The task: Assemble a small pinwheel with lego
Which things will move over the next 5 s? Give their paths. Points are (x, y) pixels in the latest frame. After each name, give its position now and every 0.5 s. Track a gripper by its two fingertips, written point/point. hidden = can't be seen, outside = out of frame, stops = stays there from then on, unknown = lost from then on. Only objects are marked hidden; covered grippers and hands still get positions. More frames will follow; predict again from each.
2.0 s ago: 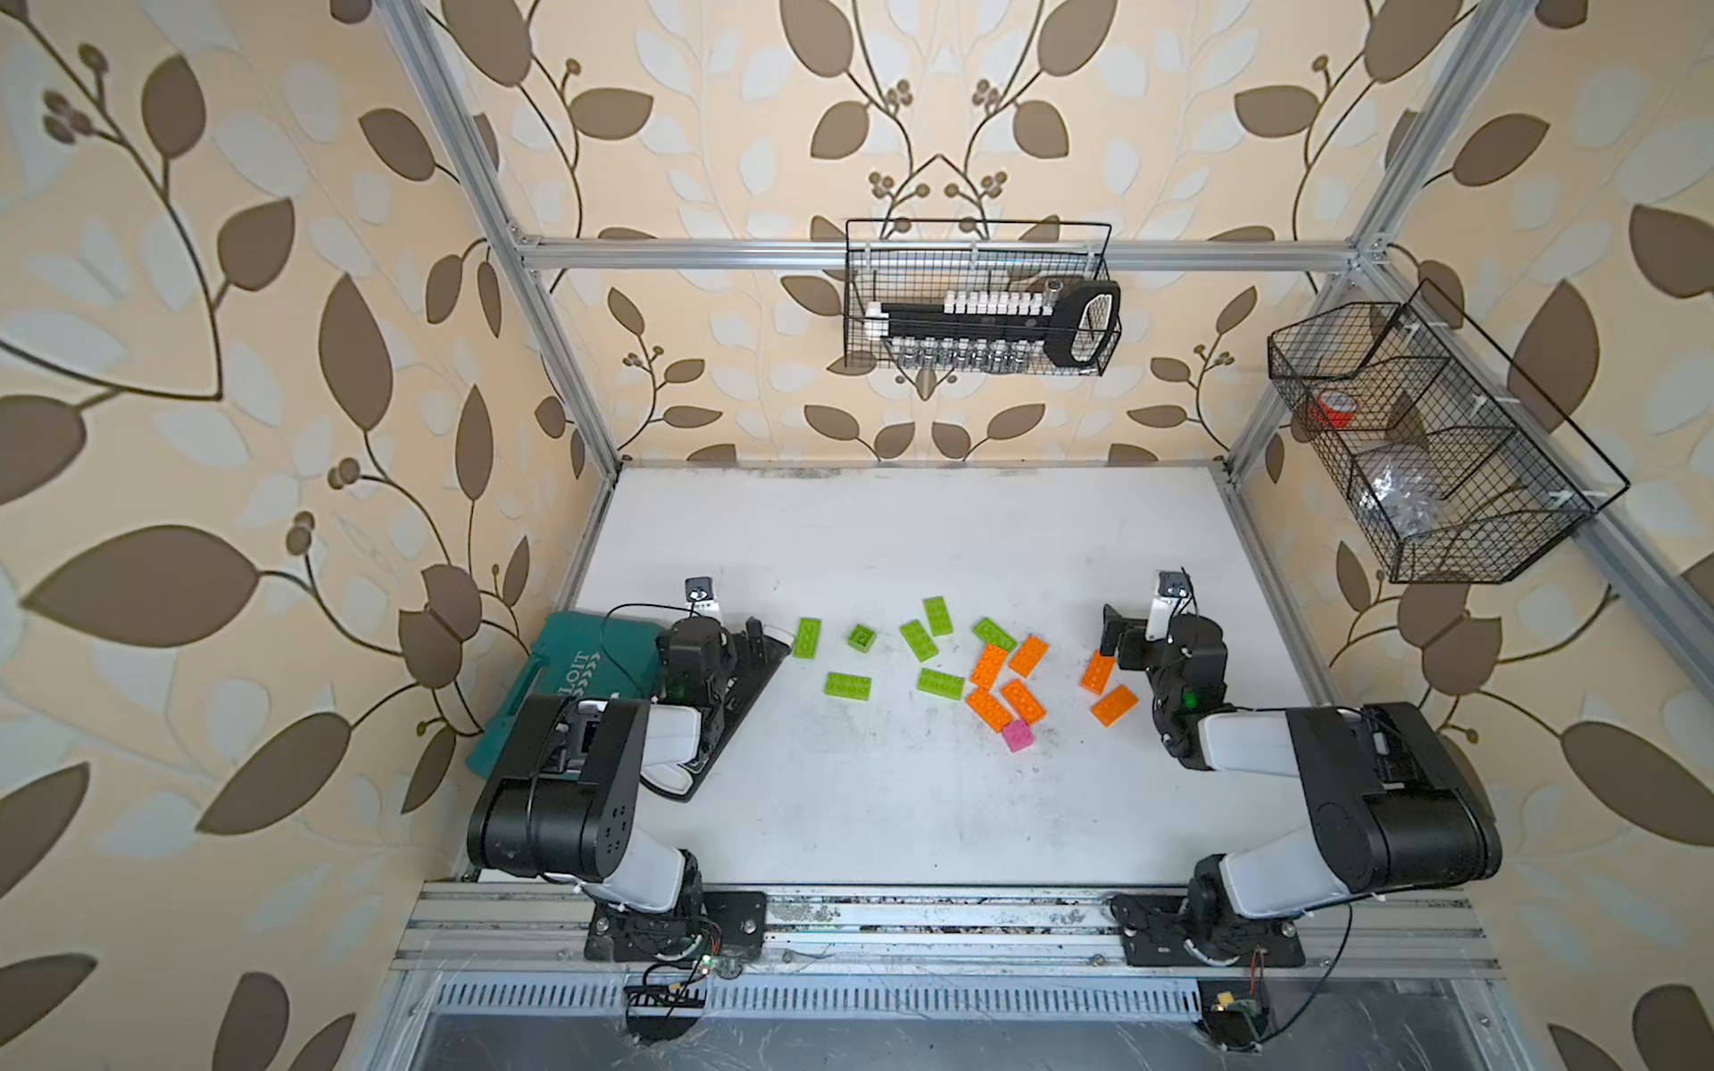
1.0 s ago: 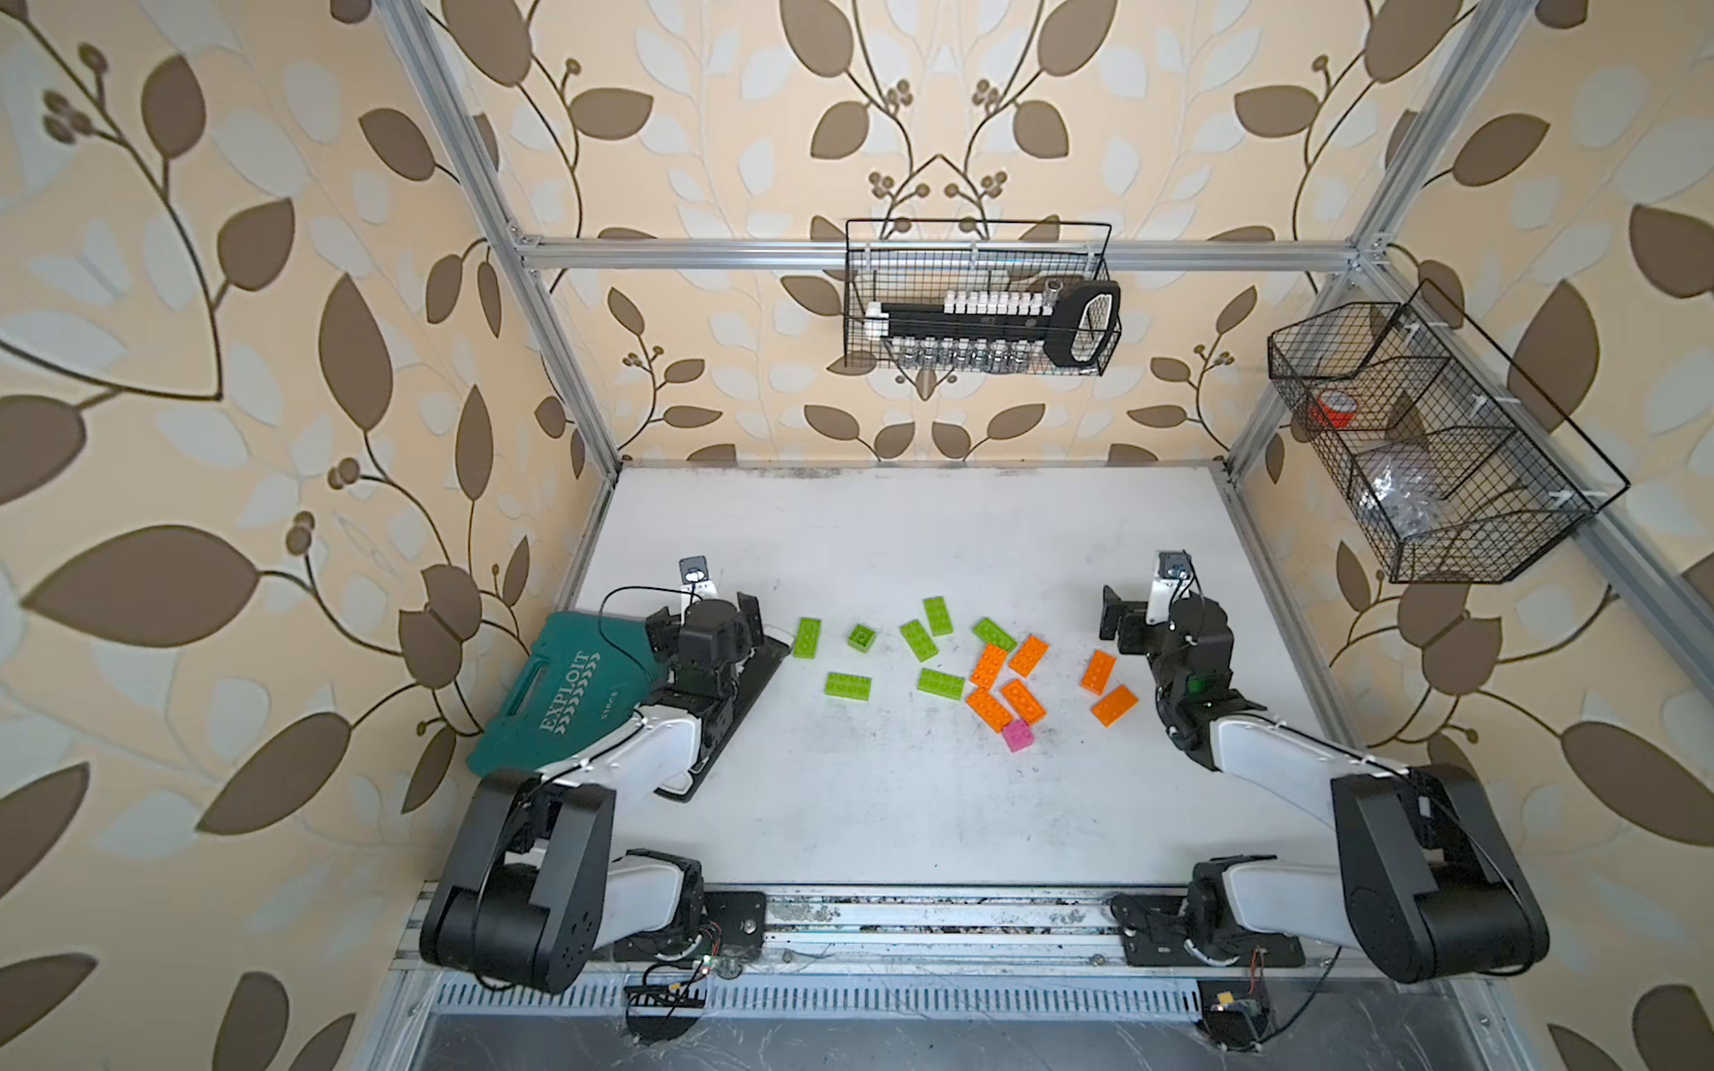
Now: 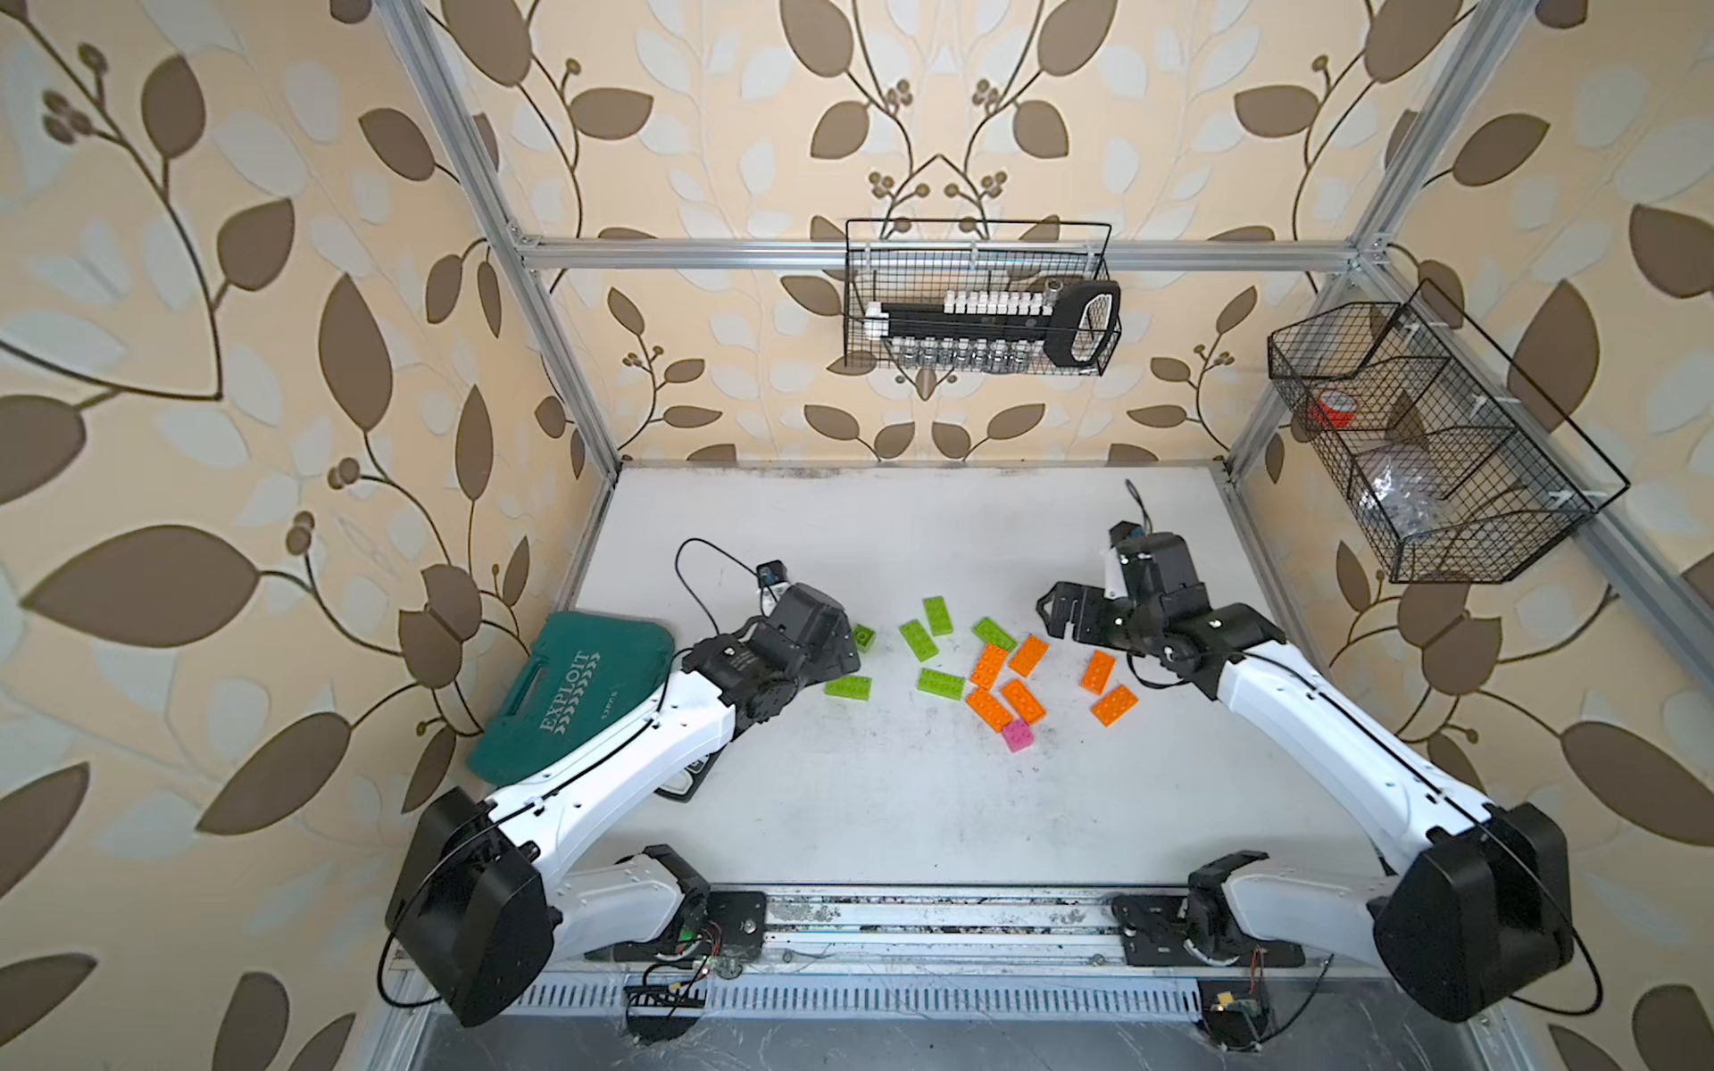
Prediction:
orange lego brick: (988, 710) (988, 710) (989, 711) (990, 711) (989, 714) (980, 726) (956, 750) (956, 768) stops
robot's left gripper: (776, 658)/(845, 640) (834, 684)/(901, 673) (814, 675)/(875, 652) (809, 680)/(870, 656) (808, 681)/(869, 657) (795, 691)/(858, 666) (786, 697)/(850, 675) (787, 700)/(850, 678) (786, 701)/(850, 679) (865, 665)/(929, 662) (889, 668)/(951, 661)
robot's right gripper: (1040, 609)/(1102, 619) (982, 711)/(1017, 703) (975, 708)/(1000, 700) (977, 713)/(1001, 704) (981, 714)/(997, 706) (971, 726)/(985, 719) (948, 747)/(964, 743) (950, 769)/(965, 765) (942, 765)/(978, 758) (997, 669)/(1027, 674) (986, 657)/(1012, 665)

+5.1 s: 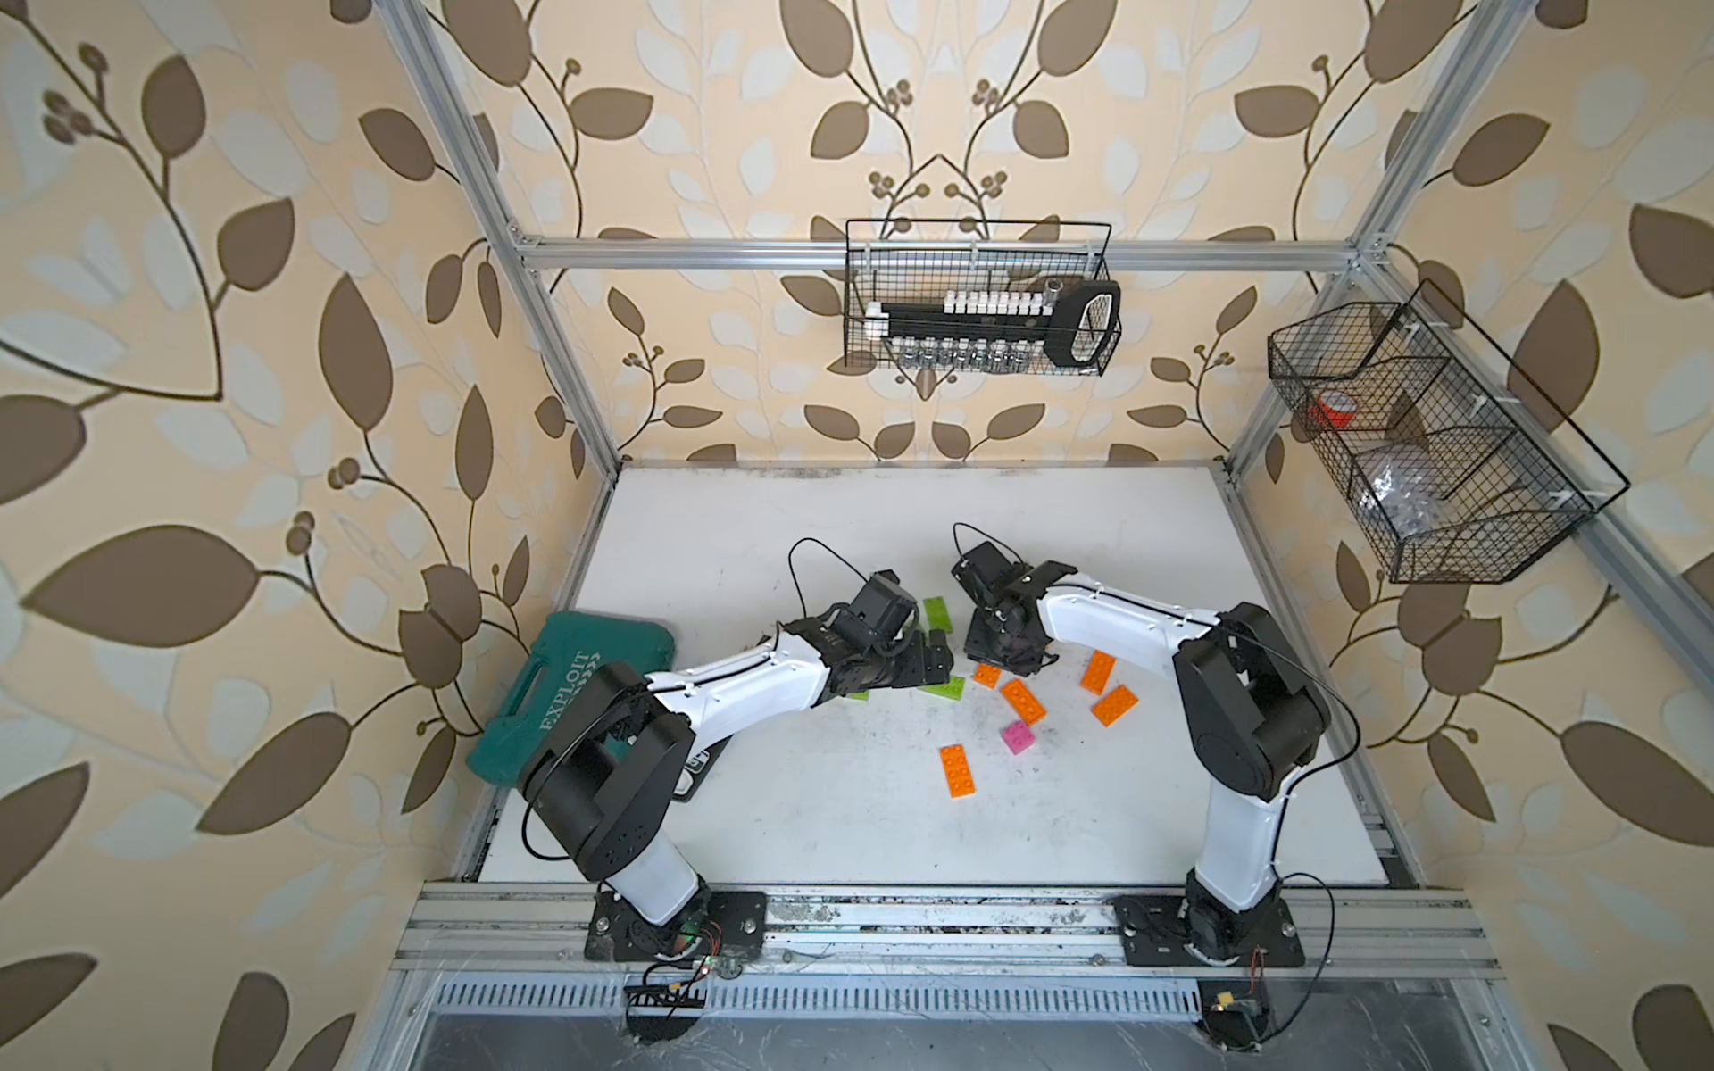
orange lego brick: (988, 667) (988, 667) (986, 667) (976, 692) (966, 718) (931, 724) (925, 719) (933, 722) (943, 726) stops
robot's left gripper: (888, 667)/(949, 660) (878, 673)/(939, 665) (876, 673)/(937, 664) (888, 672)/(949, 663) (854, 717)/(912, 697) (807, 705)/(859, 674) (803, 708)/(856, 678) (816, 717)/(873, 692) stops
robot's right gripper: (983, 653)/(1008, 661) (982, 658)/(1003, 665) (981, 658)/(997, 663) (992, 660)/(1008, 665) (964, 708)/(980, 708) (911, 718)/(926, 717) (907, 718)/(922, 716) (928, 711)/(943, 710) (931, 725)/(947, 722) stops

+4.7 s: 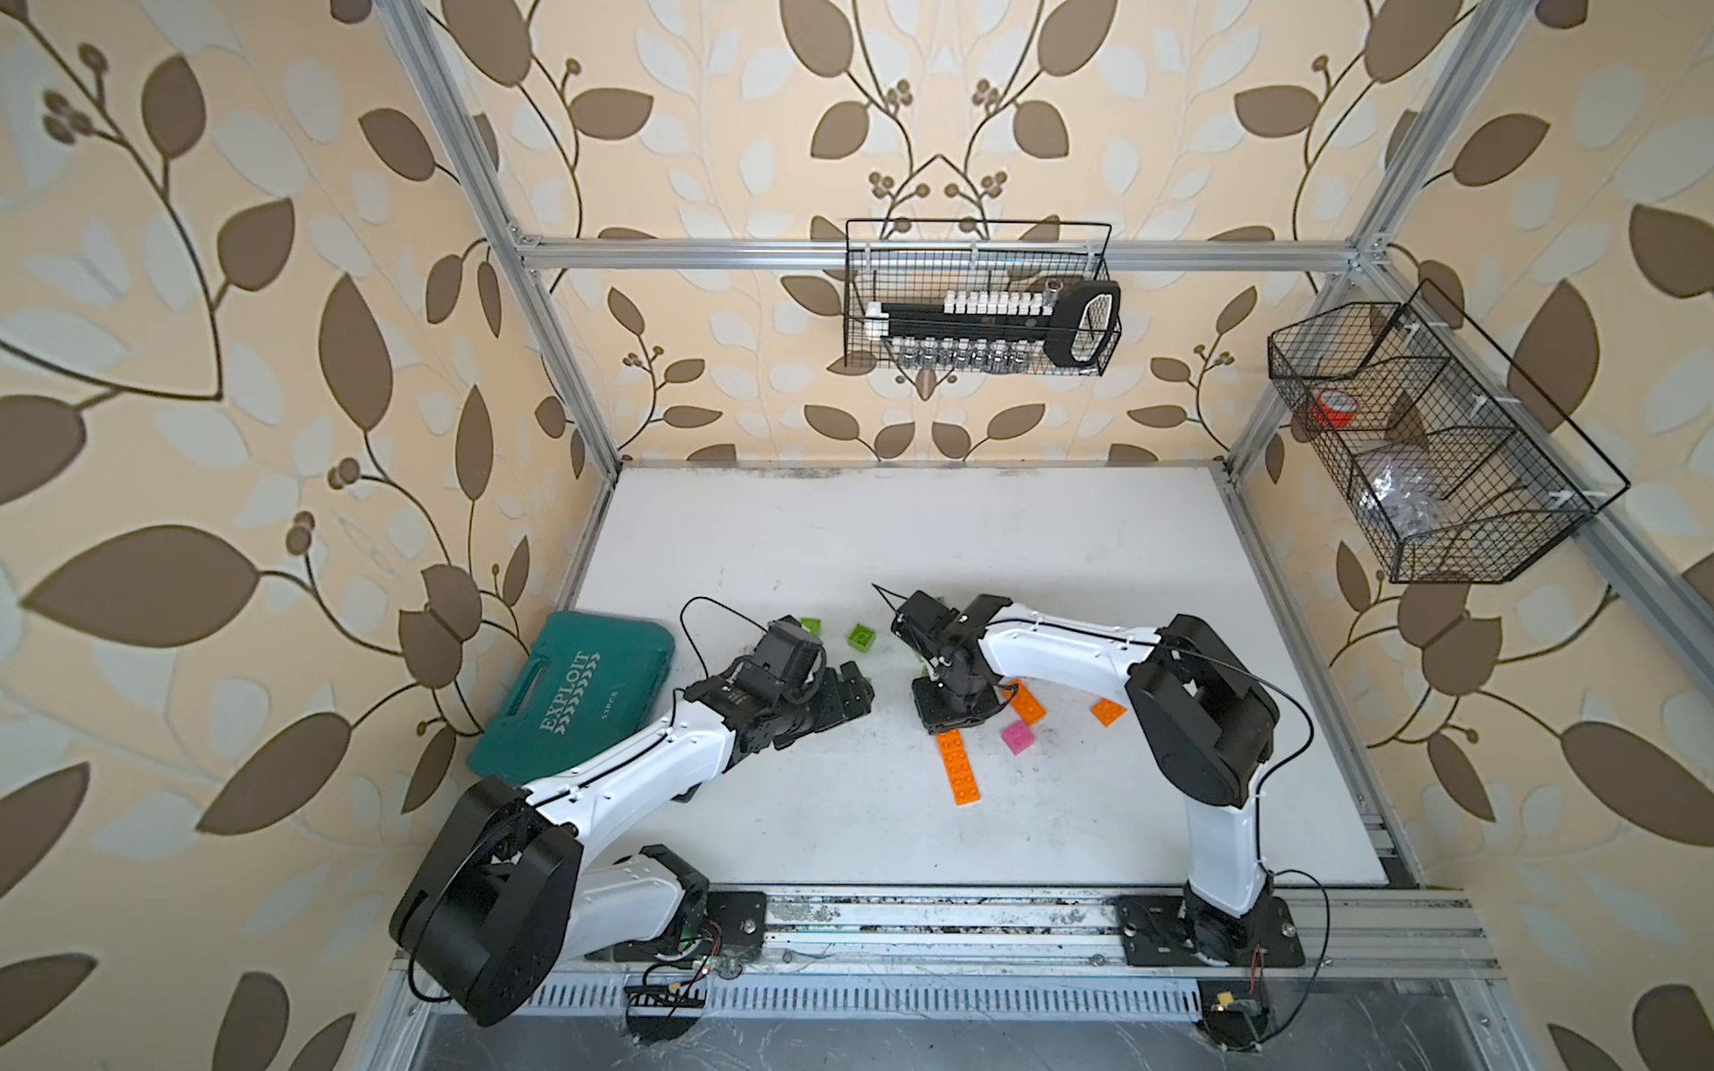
robot's left gripper: (812, 717)/(870, 693) (810, 716)/(868, 692) (808, 719)/(866, 694) (793, 687)/(855, 667) (863, 683)/(929, 683) (923, 642)/(987, 642) (907, 619)/(967, 610) (905, 627)/(964, 619) (931, 670)/(994, 677) (934, 680)/(997, 689) (903, 658)/(956, 642)
robot's right gripper: (937, 729)/(953, 726) (937, 730)/(955, 727) (939, 730)/(955, 727) (934, 716)/(961, 713) (1011, 664)/(1038, 665) (1031, 650)/(1065, 663) (1018, 652)/(1044, 662) (1021, 656)/(1036, 661) (1032, 664)/(1046, 665) (1037, 660)/(1064, 662) (1044, 654)/(1052, 655)

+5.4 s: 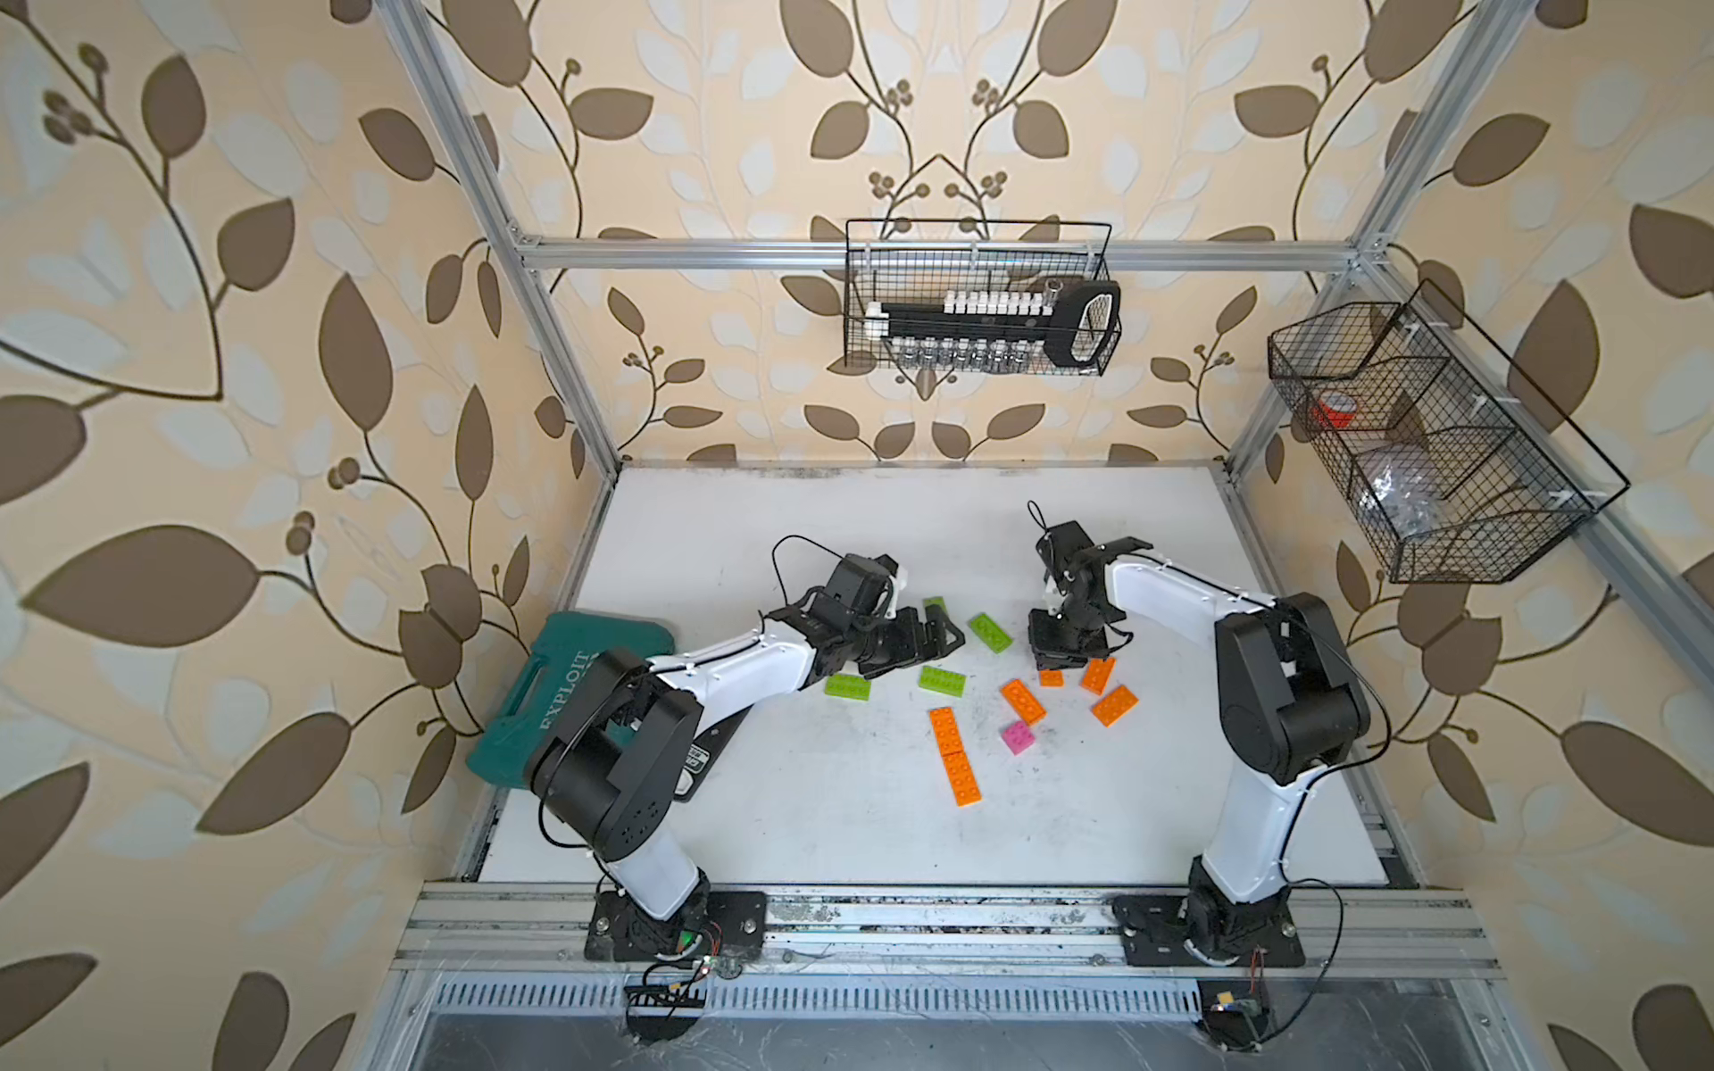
robot's left gripper: (911, 656)/(963, 640) (912, 656)/(963, 640) (912, 656)/(963, 640) (912, 655)/(964, 639) (908, 662)/(960, 646) (918, 680)/(974, 672) (929, 679)/(990, 679) (944, 686)/(1003, 684) (937, 681)/(989, 670) stops

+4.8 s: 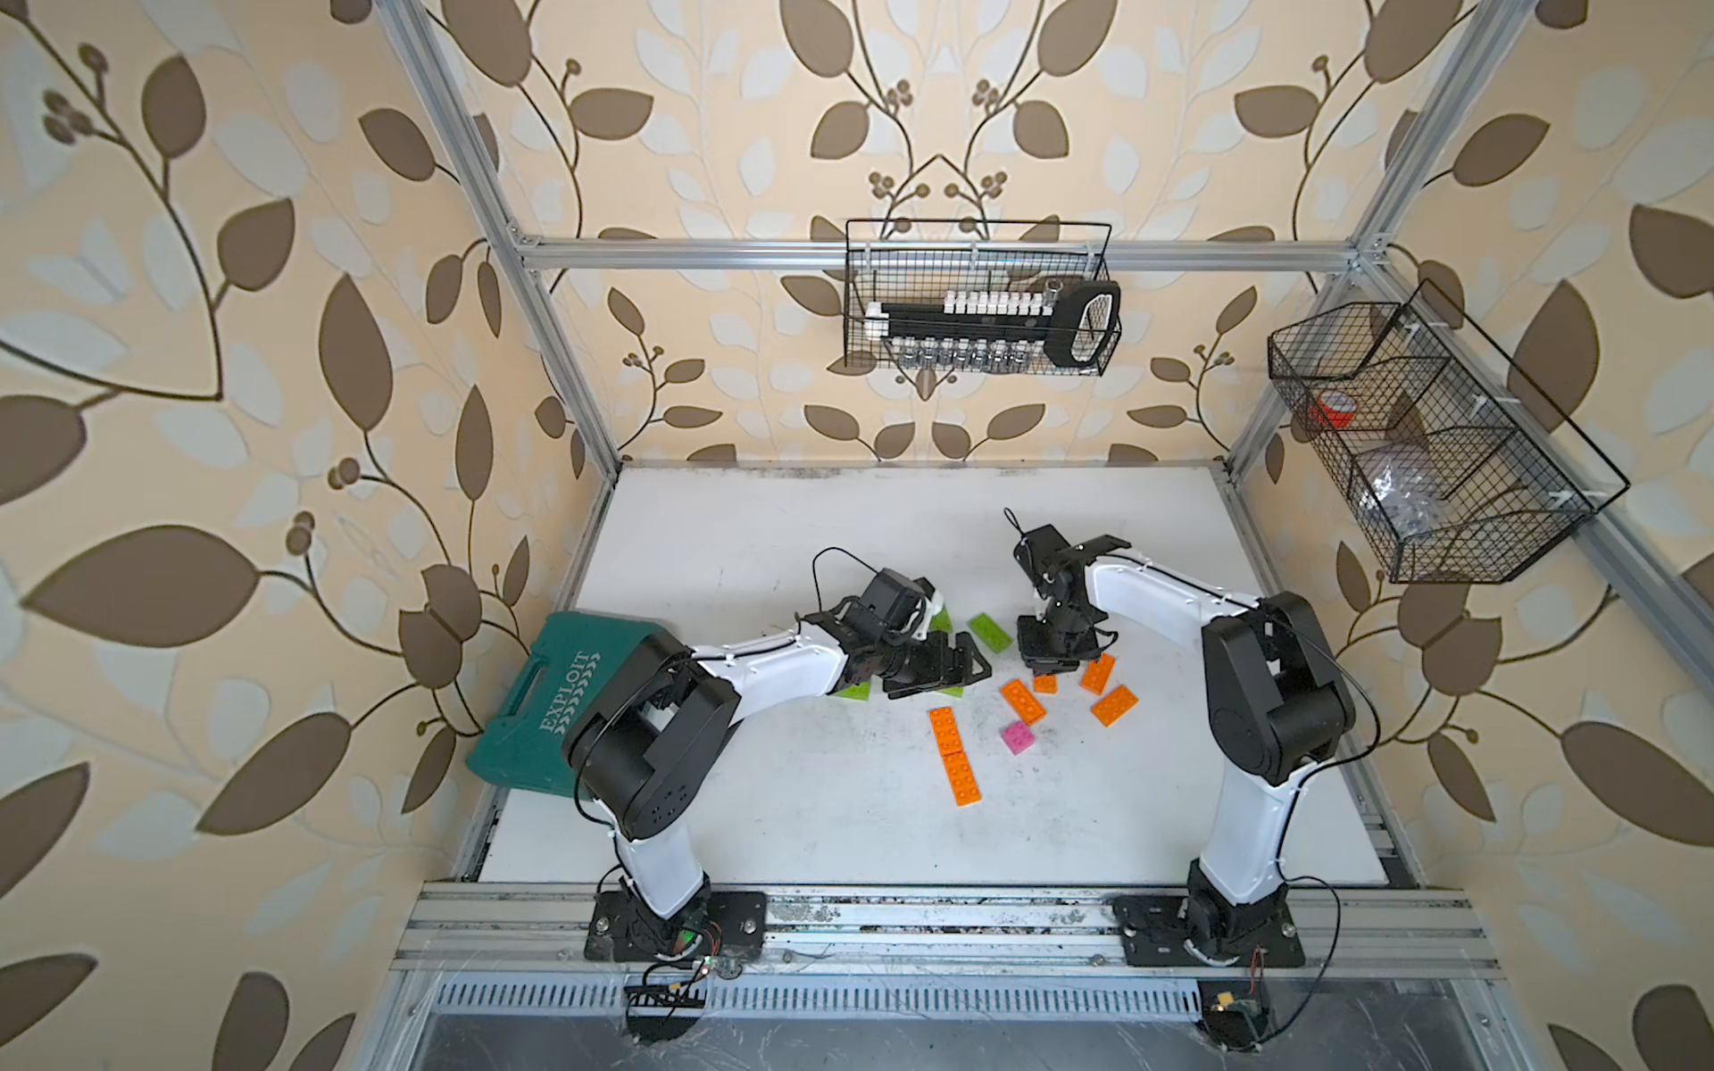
orange lego brick: (1045, 669) (1045, 669) (1045, 669) (1052, 672) (1052, 680) (1018, 706) (974, 739) stops
robot's left gripper: (939, 684)/(990, 673) (937, 686)/(989, 675) (932, 685)/(987, 679) (938, 680)/(1001, 685) (921, 688)/(985, 686) (869, 703)/(927, 685) (851, 761)/(908, 736) stops
robot's right gripper: (1039, 672)/(1046, 672) (1037, 673)/(1043, 673) (1040, 672)/(1044, 673) (1052, 682)/(1055, 682) (1055, 677)/(1058, 677) (1012, 701)/(1014, 700) (970, 744)/(972, 743) stops

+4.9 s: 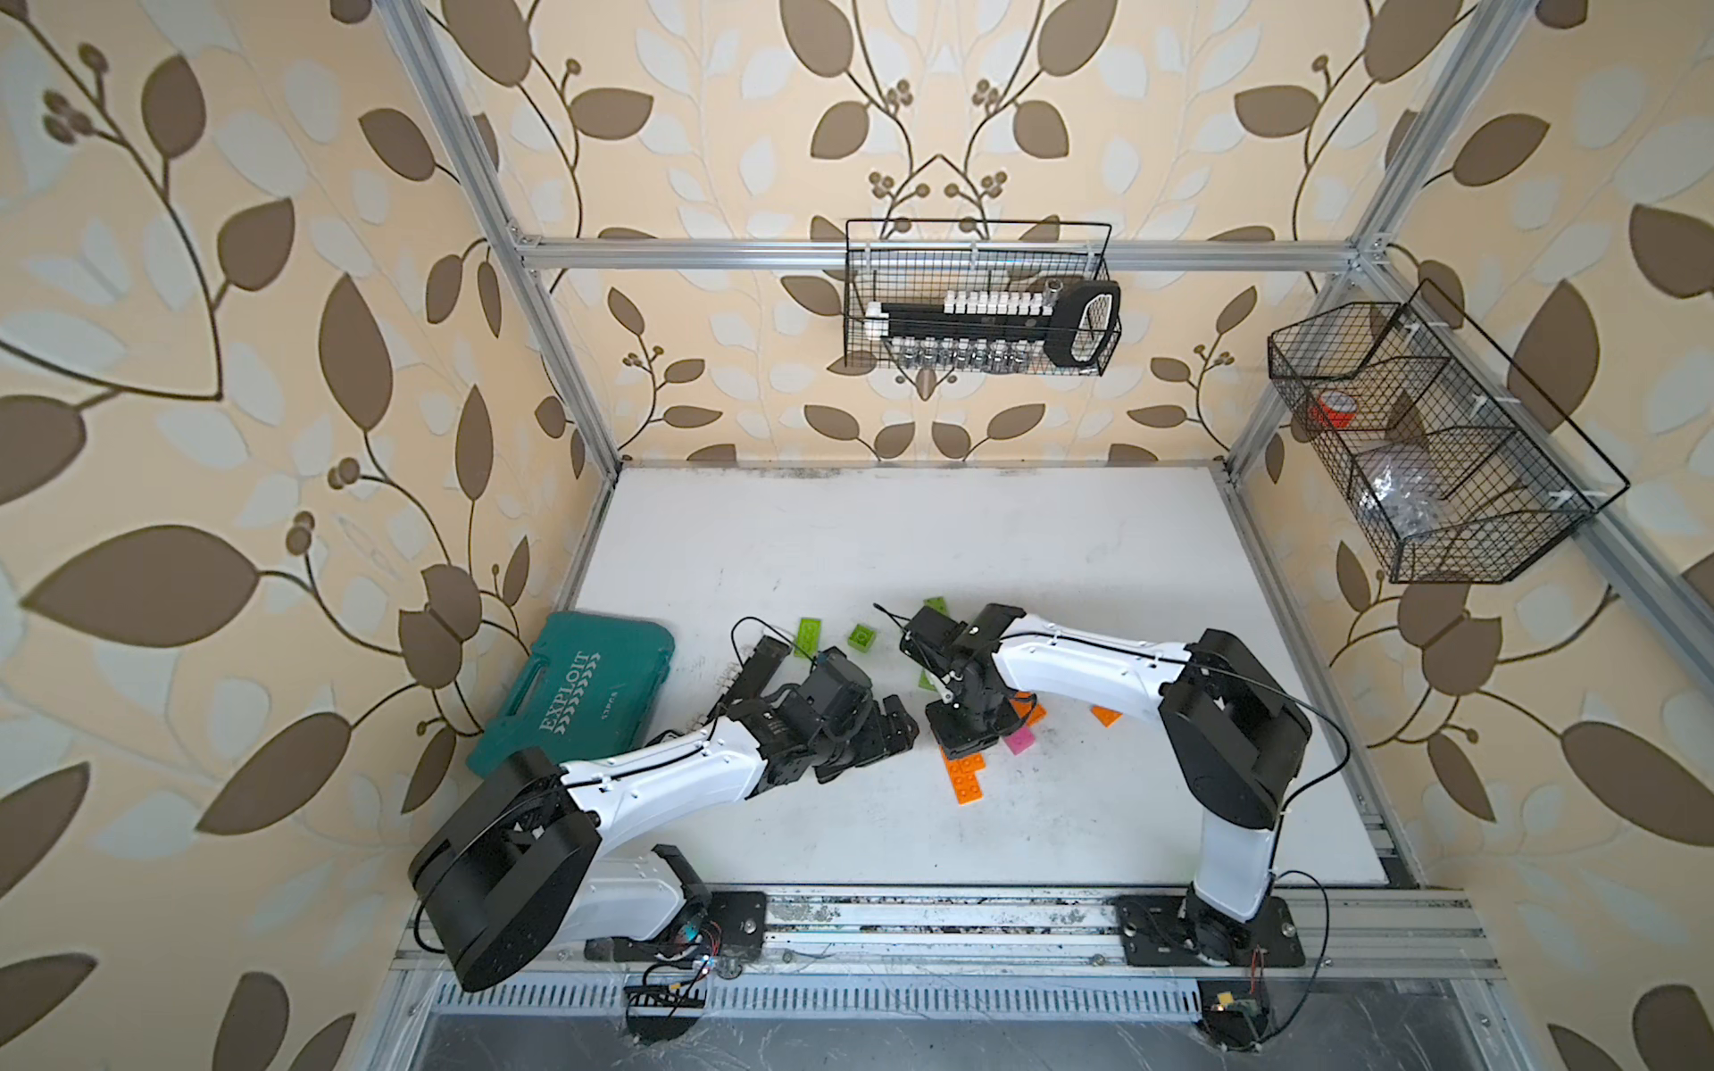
orange lego brick: (1023, 702) (1023, 702) (1023, 702) (1023, 702) (1023, 702) hidden hidden hidden hidden (1002, 525) (1002, 458)
robot's left gripper: (858, 752)/(914, 729) (851, 746)/(909, 724) (846, 742)/(905, 721) (854, 700)/(917, 688) (922, 655)/(987, 673) (989, 679)/(1041, 723) (995, 687)/(1037, 731) (1002, 689)/(1038, 726) (1000, 684)/(1033, 713) (982, 534)/(1017, 561) (994, 426)/(1008, 481)
robot's right gripper: (963, 752)/(965, 752) (963, 753)/(964, 752) (959, 754)/(965, 752) (947, 725)/(967, 717) (1058, 680)/(1086, 687) (1112, 652)/(1132, 682) (1111, 652)/(1128, 682) (1112, 655)/(1129, 684) (1121, 666)/(1144, 698) (1077, 588)/(1102, 619) (1073, 499)/(1077, 529)

